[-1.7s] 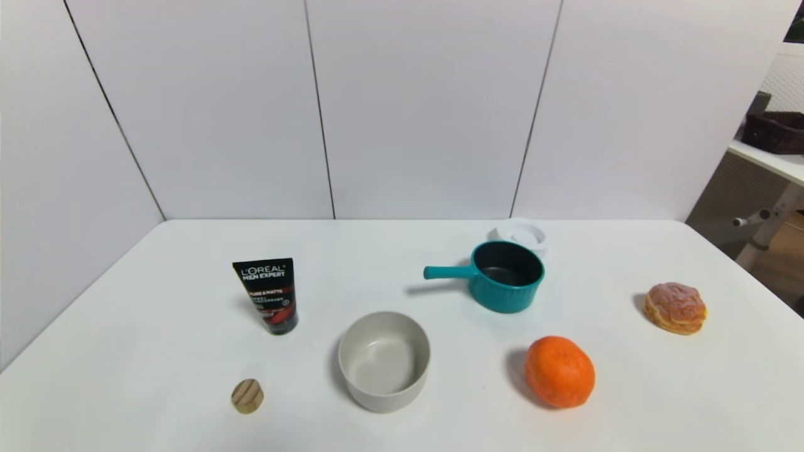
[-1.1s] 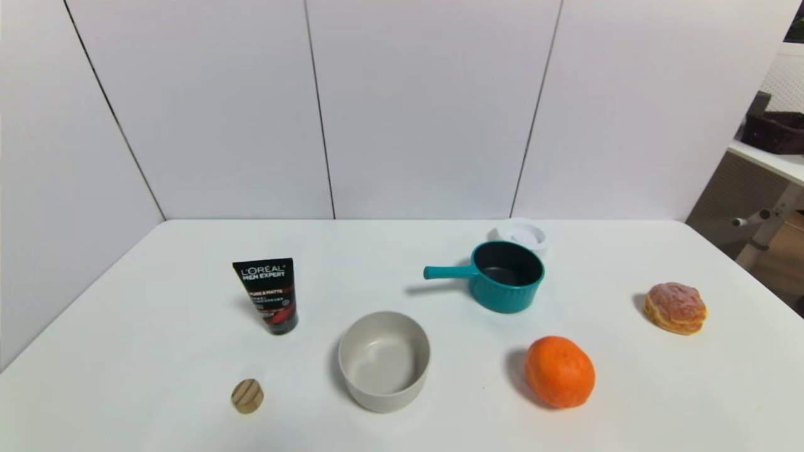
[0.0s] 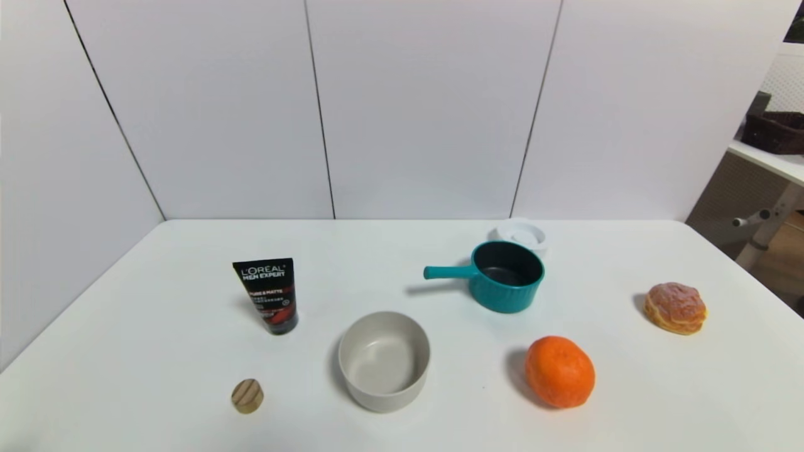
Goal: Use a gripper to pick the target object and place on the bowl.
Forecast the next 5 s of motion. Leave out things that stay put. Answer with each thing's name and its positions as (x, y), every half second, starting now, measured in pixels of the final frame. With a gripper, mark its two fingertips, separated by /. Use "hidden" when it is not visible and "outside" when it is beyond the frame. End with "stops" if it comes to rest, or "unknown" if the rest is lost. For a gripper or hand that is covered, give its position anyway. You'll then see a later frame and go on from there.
robot's left gripper: outside (89, 271)/(144, 338) (282, 209)/(310, 265) (383, 219)/(406, 276) (454, 226)/(479, 287) (495, 234)/(520, 292) (500, 248)/(523, 302) (499, 260)/(521, 312) (499, 262)/(522, 314) (499, 259)/(522, 311) (502, 256)/(532, 305)

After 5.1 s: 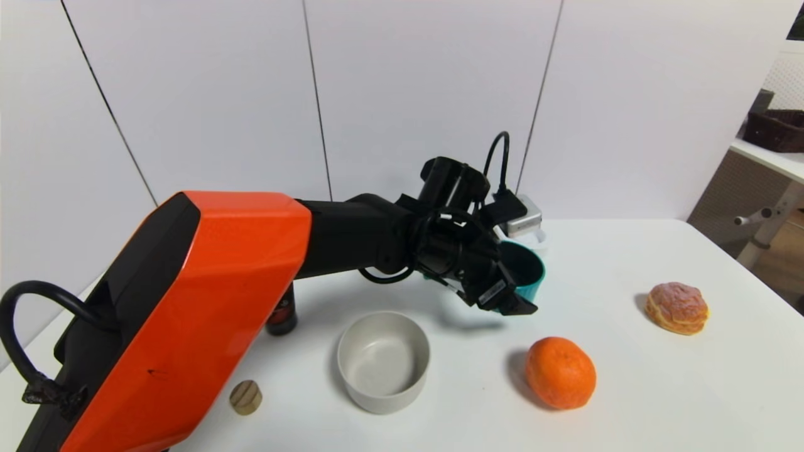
teal saucepan: (500, 275) (500, 275) (500, 275) (500, 275) (497, 275) (483, 264) (471, 256) (443, 255) (402, 271) (370, 303) (376, 319)
robot's left gripper: (502, 256)/(533, 304) (514, 265)/(551, 311) (516, 270)/(554, 315) (520, 278)/(547, 310) (530, 291)/(532, 292) (515, 272)/(516, 273) (505, 258)/(506, 260) (466, 267)/(466, 270) (419, 288)/(420, 291) (383, 324)/(383, 327) (397, 337)/(397, 340)

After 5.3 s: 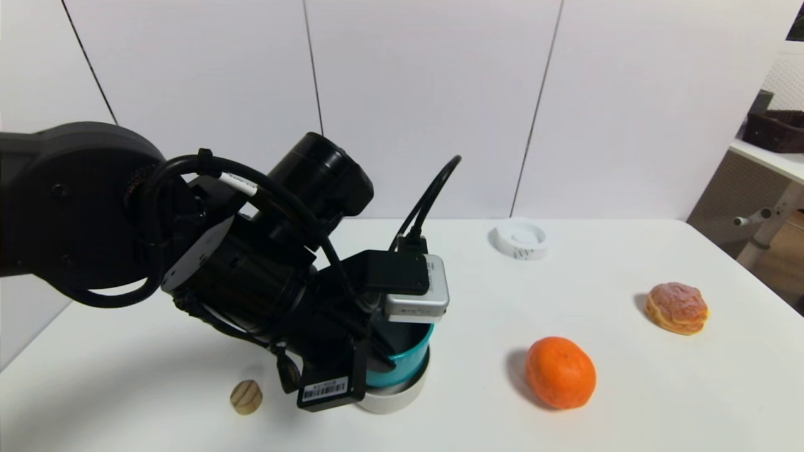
robot's left gripper: (392, 358)/(392, 361) (394, 361)/(394, 364) (397, 362)/(397, 365) (397, 363)/(397, 367) (396, 349)/(398, 380) (392, 324)/(395, 398) (313, 270)/(322, 363) (123, 245)/(161, 333) outside/(13, 346) outside outside

